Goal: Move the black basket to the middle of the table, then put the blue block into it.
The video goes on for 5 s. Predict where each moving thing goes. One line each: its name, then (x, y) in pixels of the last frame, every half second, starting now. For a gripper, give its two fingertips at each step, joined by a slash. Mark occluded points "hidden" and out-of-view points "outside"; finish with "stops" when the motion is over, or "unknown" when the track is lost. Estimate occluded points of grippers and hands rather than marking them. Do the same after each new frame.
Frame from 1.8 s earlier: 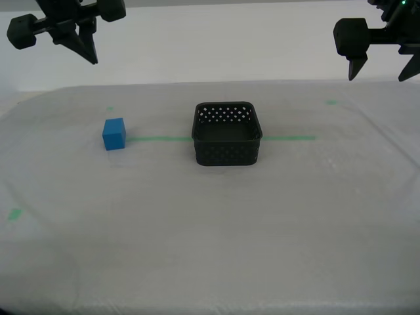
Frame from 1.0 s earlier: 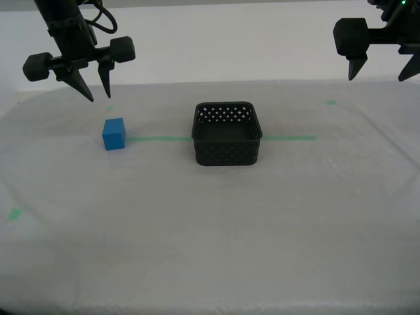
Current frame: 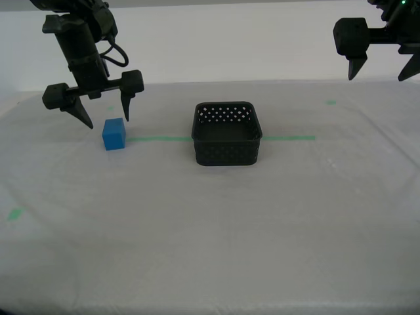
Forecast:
blue block: (114, 134) (114, 134) (114, 134) (114, 134) (114, 134) (113, 134) (112, 134) (113, 134) (113, 106) (139, 93) (184, 77)
left gripper: (92, 129)/(128, 121) (94, 131)/(129, 125) (95, 134)/(129, 128) (95, 138)/(129, 132) (94, 144)/(129, 138) (98, 142)/(126, 137) (102, 140)/(124, 137) (104, 138)/(124, 135) (104, 111)/(125, 107) (129, 96)/(152, 94) (172, 81)/(197, 79)

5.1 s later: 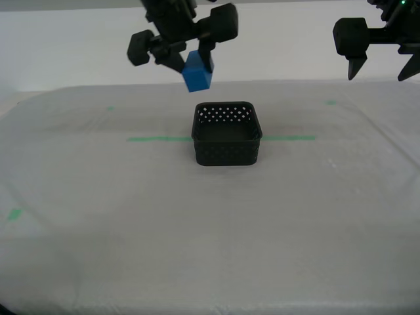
blue block: (198, 71) (222, 63) (219, 75) (217, 84) (216, 94) (212, 128) (208, 130) stops
left gripper: (186, 75)/(211, 73) (212, 67)/(234, 64) (209, 79)/(232, 77) (207, 86)/(230, 84) (205, 94)/(228, 92) (202, 96)/(231, 93) (199, 93)/(228, 92) (188, 86)/(221, 87) (167, 79)/(204, 80) (139, 76)/(176, 76) (98, 68)/(137, 67)

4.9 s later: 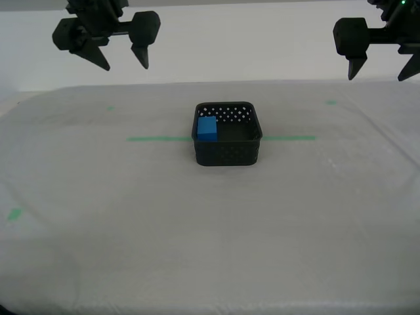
left gripper: (109, 70)/(147, 69) (58, 59)/(103, 58) (54, 61)/(100, 60) stops

